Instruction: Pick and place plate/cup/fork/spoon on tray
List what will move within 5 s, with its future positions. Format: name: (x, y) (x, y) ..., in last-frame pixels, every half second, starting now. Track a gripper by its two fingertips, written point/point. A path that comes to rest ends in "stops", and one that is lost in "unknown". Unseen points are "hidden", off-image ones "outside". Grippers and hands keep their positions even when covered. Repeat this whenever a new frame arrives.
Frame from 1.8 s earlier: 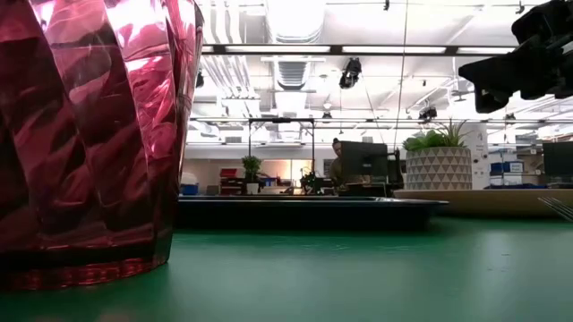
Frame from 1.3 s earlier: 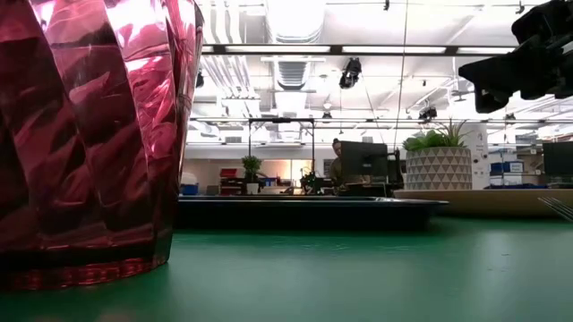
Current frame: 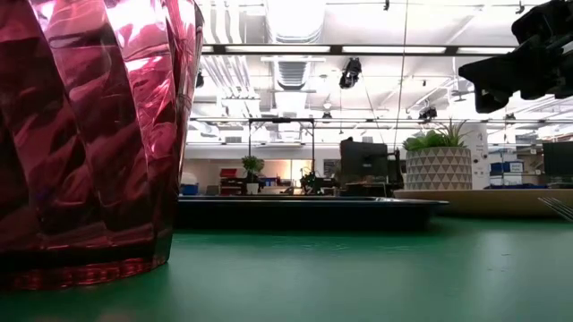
tan round plate: (491, 202) (491, 202) (491, 202) (491, 202) (491, 202) (491, 202) (491, 202) (490, 202) (489, 202) (486, 196) (471, 176)
robot's left gripper: (145, 116)/(135, 115) (152, 71)/(144, 70) outside (153, 2)/outside (165, 6)/(166, 1) (171, 11)/(171, 7) stops
robot's right gripper: (464, 88)/(464, 88) (461, 44)/(461, 44) (454, 46)/(454, 46) (429, 63)/(429, 63) (389, 78)/(389, 78) (447, 143)/(447, 143) (448, 167)/(448, 166) (452, 180)/(447, 174) (455, 205)/(453, 200) (454, 199)/(454, 199) (453, 165)/(453, 165)

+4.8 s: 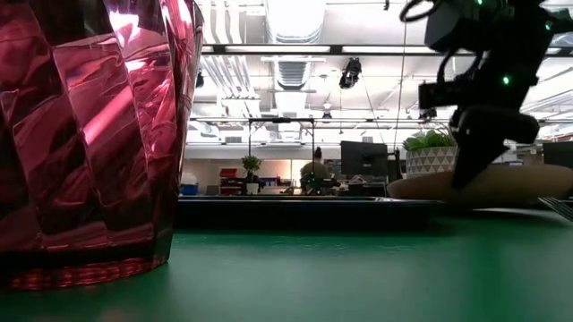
tan round plate: (482, 187) (455, 159) (364, 116) (306, 131) (248, 146) (242, 171) (243, 190) (243, 195) stops
robot's left gripper: (170, 11)/(171, 7) (170, 11)/(171, 7) (170, 11)/(171, 7) (170, 11)/(171, 7) (170, 10)/(171, 7) (170, 10)/(171, 7) (170, 10)/(171, 7) (170, 11)/(171, 8) (173, 13)/(173, 9) (207, 19)/(206, 12) outside
robot's right gripper: (454, 182)/(453, 181) (439, 141)/(439, 141) (357, 92)/(357, 92) (285, 103)/(285, 103) (257, 131)/(257, 131) (254, 174)/(254, 174) (260, 182)/(259, 180) (283, 163)/(281, 160) (296, 116)/(294, 116) (328, 42)/(326, 42) outside

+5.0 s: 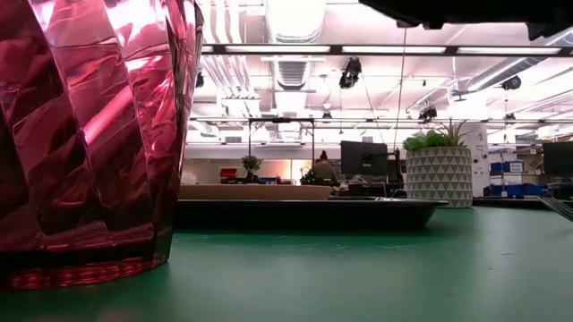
pink translucent cup: (86, 131) (86, 131) (86, 131) (86, 131) (81, 129) (73, 127) (144, 54) (190, 91) (167, 157) (172, 169) (179, 174)
robot's left gripper: outside (250, 4)/outside outside outside (86, 0)/outside outside outside (198, 64)/(198, 64) (183, 132)/(183, 132) (187, 144)/(187, 144) (194, 147)/(194, 148)
robot's right gripper: outside outside outside outside outside outside outside outside (374, 5)/(372, 7) stops

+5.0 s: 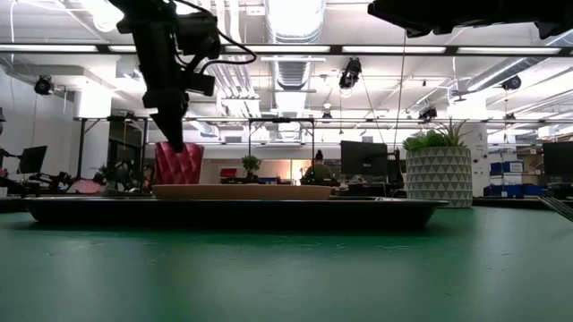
red-handled fork: (564, 211) (564, 211) (564, 211) (564, 211) (564, 211) (564, 211) (560, 216) (496, 112) (387, 42) (356, 29) (345, 31)
robot's left gripper: (194, 147)/(194, 148) (195, 127)/(195, 128) (227, 26)/(225, 20) outside outside outside outside outside outside (332, 29)/(340, 3) (350, 36)/(355, 24)
robot's right gripper: (374, 7)/(372, 8) (375, 9)/(372, 13) outside/(436, 11) outside outside outside outside (460, 96)/(460, 98) (371, 15)/(371, 16) outside (334, 0)/(335, 1)

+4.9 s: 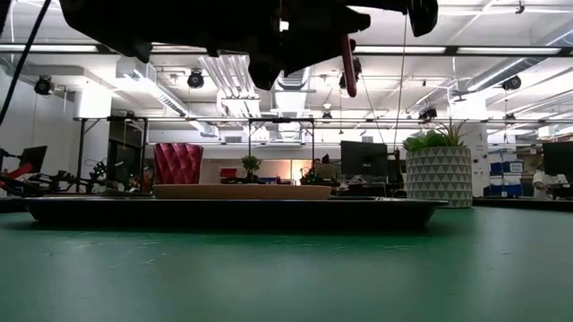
red-handled fork: (345, 30) (344, 32) (352, 20) (354, 21) (351, 29) (317, 39) (278, 46) hidden hidden hidden hidden
robot's left gripper: (350, 35)/(358, 16) (352, 29)/(353, 27) outside (356, 3)/outside (355, 10)/(355, 4) (332, 28)/(332, 4) (265, 35)/(265, 16) (245, 42)/(243, 22) (227, 24)/(225, 11) (220, 105)/(217, 101) (233, 171)/(226, 174)
robot's right gripper: (334, 0)/(335, 1) outside/(335, 1) outside outside outside (324, 1)/(324, 2) (329, 56)/(329, 56) (338, 82)/(338, 82) (311, 100)/(311, 100) (330, 102)/(330, 102) (346, 75)/(346, 75)

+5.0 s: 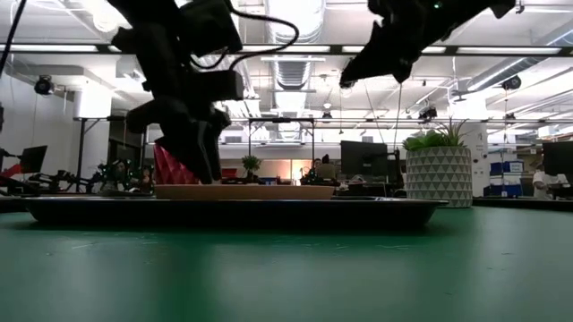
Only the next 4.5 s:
robot's left gripper: (233, 171)/(226, 174) (253, 179)/(242, 184) (250, 192)/(242, 197) (253, 187)/(253, 187) (262, 150)/(262, 150) (274, 165)/(267, 169) (274, 193)/(268, 198) (272, 195)/(271, 195) (281, 127)/(281, 127) (270, 139)/(270, 139)
robot's right gripper: (346, 75)/(346, 75) (366, 70)/(366, 71) stops

